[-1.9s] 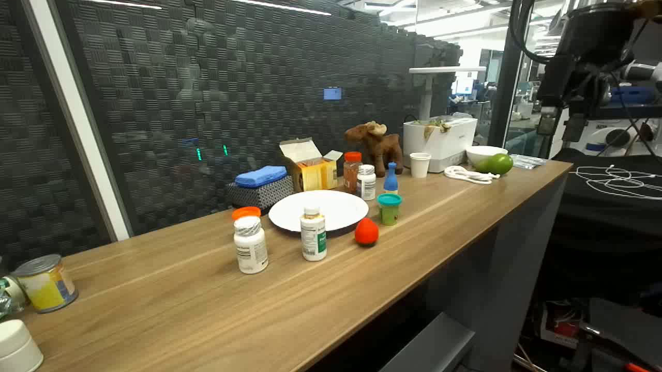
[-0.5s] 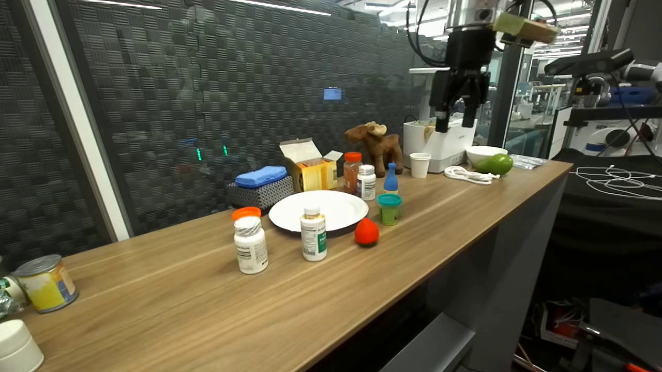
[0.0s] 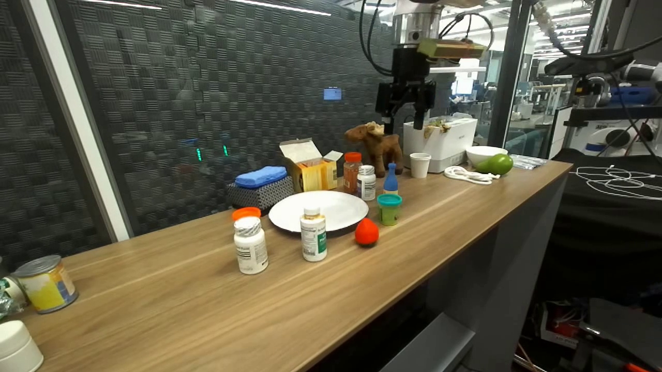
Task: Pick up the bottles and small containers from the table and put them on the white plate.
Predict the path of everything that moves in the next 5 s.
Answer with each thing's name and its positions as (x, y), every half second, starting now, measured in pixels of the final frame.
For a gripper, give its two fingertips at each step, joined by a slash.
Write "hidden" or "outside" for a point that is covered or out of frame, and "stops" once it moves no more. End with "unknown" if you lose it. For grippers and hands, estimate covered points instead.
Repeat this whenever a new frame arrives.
spice jar with red lid: (353, 173) (353, 173) (353, 173) (353, 173) (353, 173) (345, 164) (337, 160) (328, 164) (318, 175) (309, 185) (308, 186)
gripper: (418, 129)/(391, 135) (393, 140)/(367, 146) (377, 150)/(351, 155) (370, 156)/(347, 161) (362, 159)/(349, 162) (358, 151)/(346, 156) (340, 136)/(328, 141) (339, 151)/(326, 155) (328, 170)/(314, 174) (318, 168)/(305, 172) (320, 170)/(302, 176)

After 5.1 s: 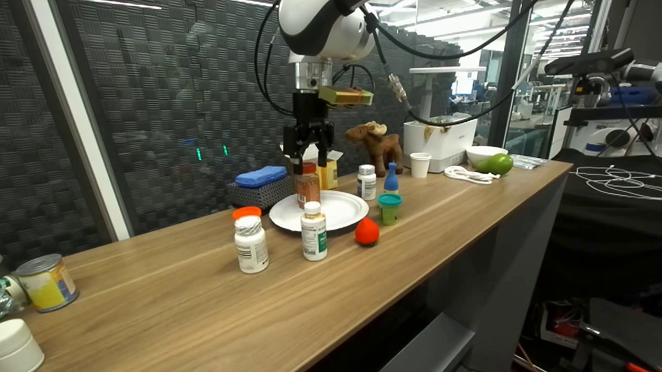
small white pill bottle: (366, 183) (366, 183) (366, 183) (367, 182) (368, 182) (368, 180) (363, 174) (352, 174) (343, 182) (340, 189) (338, 192)
gripper: (322, 168)/(301, 175) (349, 139)/(327, 147) (381, 140)/(361, 149) (387, 164)/(367, 174) (382, 164)/(363, 174) (377, 171)/(368, 176) (375, 168)/(367, 173) (362, 160)/(353, 165) (350, 171)/(343, 177) (349, 178)/(344, 184) (344, 179)/(339, 185)

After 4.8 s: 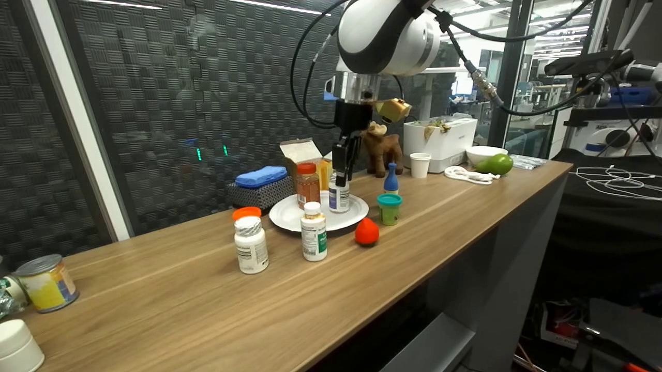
yellow tub with orange lid: (247, 223) (247, 223) (247, 223) (247, 223) (247, 223) (247, 223) (247, 223) (247, 223) (247, 223) (248, 223) (251, 208)
gripper: (347, 180)/(341, 186) (342, 180)/(337, 186) (344, 170)/(333, 182) (353, 145)/(336, 159) (349, 154)/(328, 169) (311, 175)/(281, 185) (287, 183)/(251, 189) (274, 206)/(236, 215) (270, 213)/(232, 225) (268, 214)/(235, 229) (259, 217)/(234, 229)

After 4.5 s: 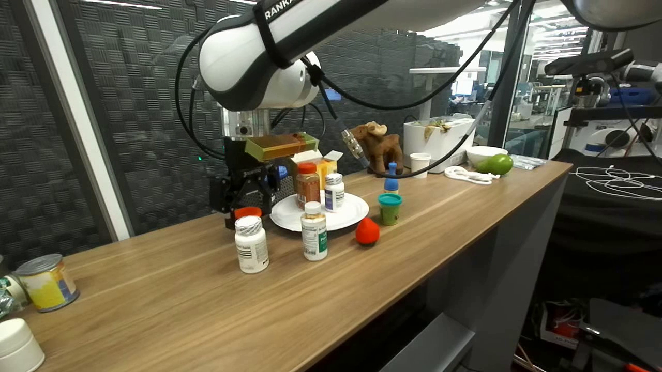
yellow tub with orange lid: (248, 223) (251, 207) (254, 191) (264, 181) (288, 185) (303, 189) (300, 190) (294, 191) (290, 192) stops
gripper: (267, 213)/(234, 229) (259, 217)/(235, 229) (251, 200)/(235, 209) (270, 172)/(255, 179) (301, 183)/(292, 190) (301, 188)/(293, 195) (299, 188)/(291, 196) (291, 191)/(283, 199) (287, 191)/(280, 199) (284, 190)/(278, 199) (281, 192)/(278, 201)

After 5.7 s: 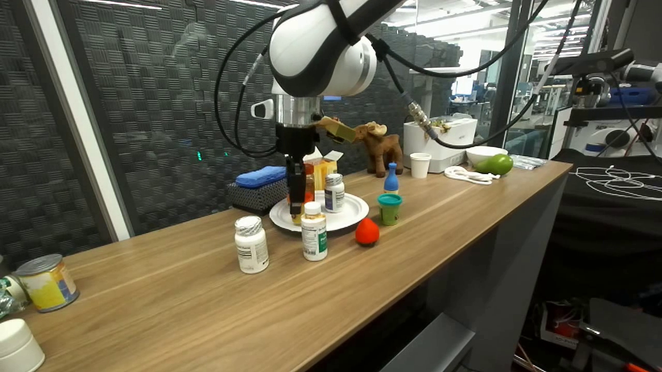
gripper: (294, 207)/(296, 216) (296, 212)/(300, 221) (295, 213)/(299, 221) (286, 209)/(290, 218) (284, 207)/(289, 218) (277, 188)/(285, 204) (289, 142)/(286, 154) (342, 114)/(327, 123) (379, 122)/(364, 131) (382, 123)/(364, 134) (390, 131)/(356, 143)

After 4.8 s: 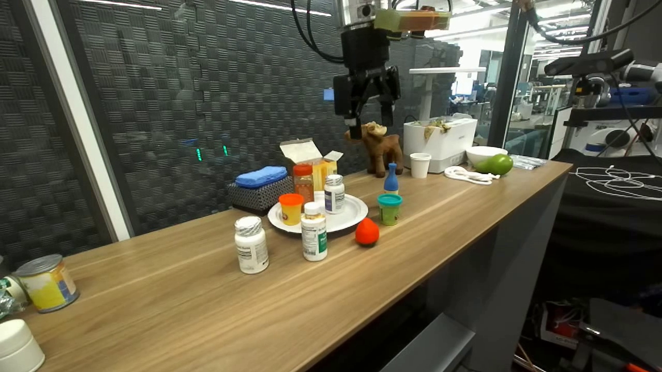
green tub with teal lid: (389, 209) (389, 209) (389, 209) (389, 209) (389, 209) (389, 209) (389, 209) (391, 209) (393, 205) (379, 195) (366, 189)
gripper: (387, 126)/(359, 138) (394, 137)/(357, 149) (396, 135)/(359, 147) (398, 140)/(359, 151) (417, 157)/(375, 168) (414, 174)/(373, 180) (414, 190)/(374, 192) (416, 203)/(377, 205) (407, 203)/(386, 205) (395, 195)/(374, 198) (373, 184)/(351, 187)

